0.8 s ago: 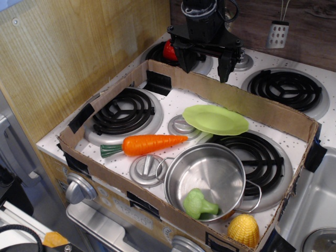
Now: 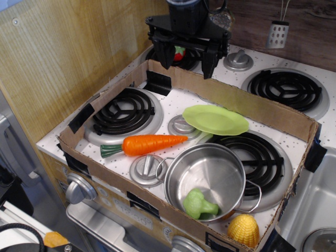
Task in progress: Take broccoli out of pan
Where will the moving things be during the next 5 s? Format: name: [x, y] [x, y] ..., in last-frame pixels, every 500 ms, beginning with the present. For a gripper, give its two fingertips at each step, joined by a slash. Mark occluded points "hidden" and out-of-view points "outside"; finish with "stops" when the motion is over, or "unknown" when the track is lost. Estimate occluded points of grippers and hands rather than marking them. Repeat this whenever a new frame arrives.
green toy broccoli: [199, 204] [199, 204] [199, 204] [199, 204] [200, 205] [204, 206] [205, 191] [187, 155] [146, 146] [124, 159] [121, 170]
black robot gripper: [167, 69]/[207, 79] [167, 118]/[215, 124] [171, 160]/[223, 162] [180, 186]/[232, 187] [181, 201]/[231, 200] [185, 209]/[224, 208] [187, 190]/[220, 190] [169, 153]/[201, 154] [130, 144]/[159, 147] [109, 155]/[135, 160] [96, 160]/[130, 166]

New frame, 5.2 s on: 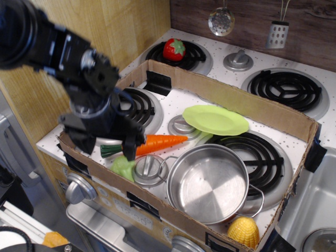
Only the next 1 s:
black robot gripper: [88, 153]/[130, 160] [102, 118]/[147, 128] [108, 97]/[154, 109]

